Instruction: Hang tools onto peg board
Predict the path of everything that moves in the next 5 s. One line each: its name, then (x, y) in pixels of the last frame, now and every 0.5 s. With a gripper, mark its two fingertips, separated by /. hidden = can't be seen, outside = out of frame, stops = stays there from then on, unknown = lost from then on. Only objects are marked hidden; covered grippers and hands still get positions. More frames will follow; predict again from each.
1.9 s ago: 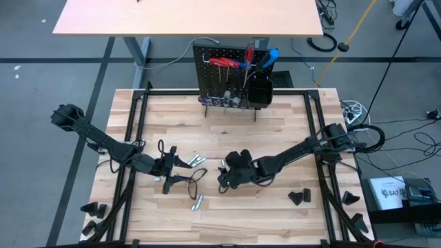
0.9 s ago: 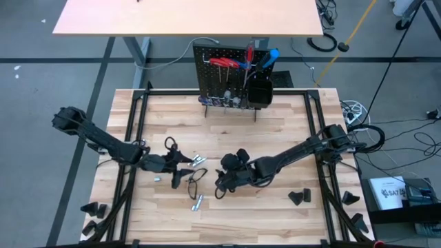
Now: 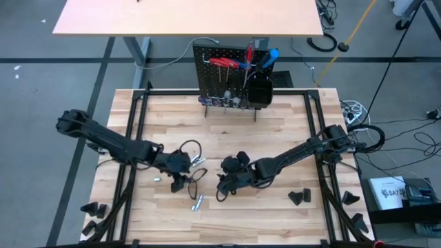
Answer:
safety glasses: (196, 183) hidden hidden hidden hidden hidden (203, 166) (197, 174) (198, 172) (200, 169) (200, 166)
robot's left gripper: (190, 172)/(191, 182) (201, 174)/(201, 182) (200, 171)/(201, 182) (200, 173)/(200, 183) (198, 175)/(199, 182) (201, 176)/(201, 176) (207, 165)/(207, 165) (199, 179)/(199, 179) (201, 176)/(201, 177) (203, 173)/(203, 174) (203, 173)/(203, 174)
robot's right gripper: (218, 174)/(223, 166) (220, 177)/(225, 168) (227, 173)/(232, 164) (230, 171)/(236, 164) (230, 171)/(236, 164) (230, 172)/(236, 164) (236, 169)/(242, 160) (229, 175)/(232, 164) (206, 169)/(210, 160) (204, 170)/(208, 160) (203, 164)/(206, 158)

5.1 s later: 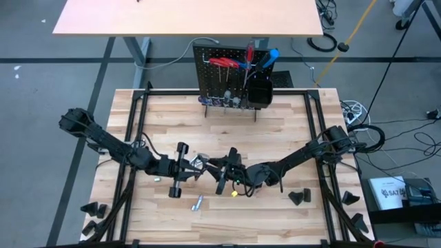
safety glasses: (200, 165) (201, 165) (203, 166) (205, 168) (205, 169) (201, 157) (199, 112) (196, 82) (197, 75) stops
robot's left gripper: (203, 172)/(203, 173) (206, 163)/(206, 172) (194, 160)/(193, 171) (201, 160)/(201, 170) (205, 161)/(205, 164) (204, 154)/(204, 155) (184, 105)/(185, 105) (186, 84)/(187, 84) (189, 78)/(190, 78) stops
robot's right gripper: (203, 163)/(205, 159) (205, 161)/(205, 160) (209, 160)/(209, 160) (209, 161)/(209, 161) (209, 162)/(209, 162) (220, 156)/(224, 150) (261, 140)/(269, 134) (265, 137)/(272, 132) (271, 131)/(277, 126) stops

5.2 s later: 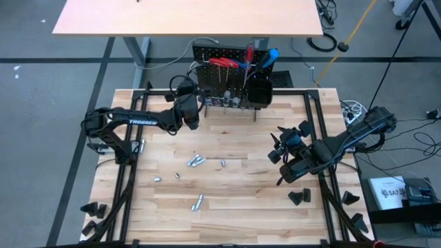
safety glasses: (198, 72) (198, 72) (201, 74) (203, 74) (209, 76) (213, 78) (210, 78) (212, 79) (213, 78) (212, 78) (209, 78)
robot's left gripper: (186, 76)/(187, 76) (186, 76)/(187, 75) (187, 76)/(191, 76) (184, 78)/(195, 78) (179, 80)/(193, 82) (185, 89)/(197, 96) (190, 134)/(194, 148) (175, 163)/(177, 175) (187, 167)/(187, 179) (189, 159)/(190, 172) (189, 157)/(192, 168)
robot's right gripper: (271, 133)/(277, 127) (271, 133)/(277, 127) (271, 133)/(277, 127) (271, 133)/(277, 127) (271, 133)/(277, 127) (270, 135)/(276, 129) (255, 149)/(260, 143) (230, 168)/(235, 161) (222, 164)/(227, 159) (220, 160)/(225, 155) (226, 167)/(229, 161)

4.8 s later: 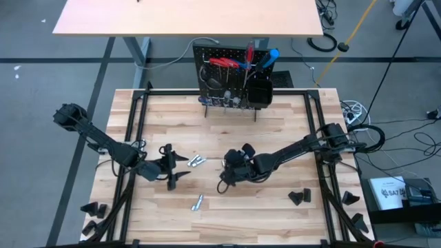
long silver socket: (223, 163) (223, 163) (223, 163) (223, 163) (223, 163) (223, 163) hidden (222, 170) (219, 171) (215, 172) (212, 173)
robot's left gripper: (189, 160)/(191, 172) (189, 157)/(192, 167) (186, 154)/(191, 163) (187, 169)/(190, 177) (195, 170)/(197, 179) (200, 160)/(202, 171) (200, 157)/(202, 168) (206, 159)/(206, 170) (215, 169)/(213, 179) (220, 170)/(219, 179) (221, 171)/(219, 179)
robot's right gripper: (225, 160)/(229, 155) (240, 167)/(243, 160) (253, 182)/(255, 175) (260, 190)/(262, 183) (230, 174)/(234, 168) (221, 161)/(227, 155) (224, 164)/(229, 159) (224, 170)/(225, 168) (219, 180)/(219, 177) (218, 178)/(217, 176) (216, 174)/(216, 172)

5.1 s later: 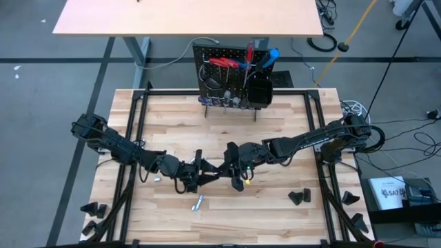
long silver socket: (211, 173) (212, 166) (217, 145) (242, 107) hidden hidden hidden (255, 87) stops
robot's left gripper: (221, 171)/(220, 178) (221, 172)/(220, 174) (219, 142)/(220, 145) (250, 95)/(251, 99) (263, 87)/(264, 90) (255, 80)/(263, 93) (236, 121)/(238, 138) (201, 154)/(205, 167) (191, 154)/(194, 167) (188, 155)/(191, 169) (188, 156)/(190, 170)
robot's right gripper: (216, 174)/(216, 172) (215, 175)/(215, 169) (247, 160)/(254, 145) (251, 163)/(257, 151) (249, 165)/(254, 152) (249, 165)/(254, 153) (248, 170)/(252, 157) (224, 183)/(224, 168) (207, 204)/(199, 191) (202, 202)/(198, 195) (203, 199)/(202, 197)

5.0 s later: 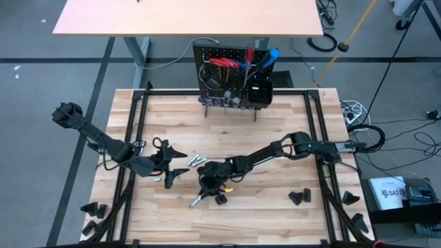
long silver socket: (196, 200) (204, 189) (211, 178) (212, 176) (213, 176) (217, 169) (235, 128) (258, 95) (266, 89) (265, 89) hidden
short silver socket: (191, 205) hidden hidden (155, 144) (153, 140) (149, 135) stops
robot's left gripper: (188, 156)/(190, 170) (190, 160)/(191, 174) (202, 164)/(204, 176) (215, 172)/(215, 184) (217, 175)/(217, 179) (217, 176)/(217, 177) (236, 140)/(236, 142) (260, 96)/(261, 97) (263, 90)/(264, 92) (262, 87)/(266, 93) (262, 85)/(267, 95)
robot's right gripper: (203, 199)/(202, 197) (215, 181)/(214, 179) (219, 171)/(218, 169) (218, 173)/(218, 171) (220, 173)/(220, 171) (232, 173)/(231, 163) (253, 168)/(255, 158) stops

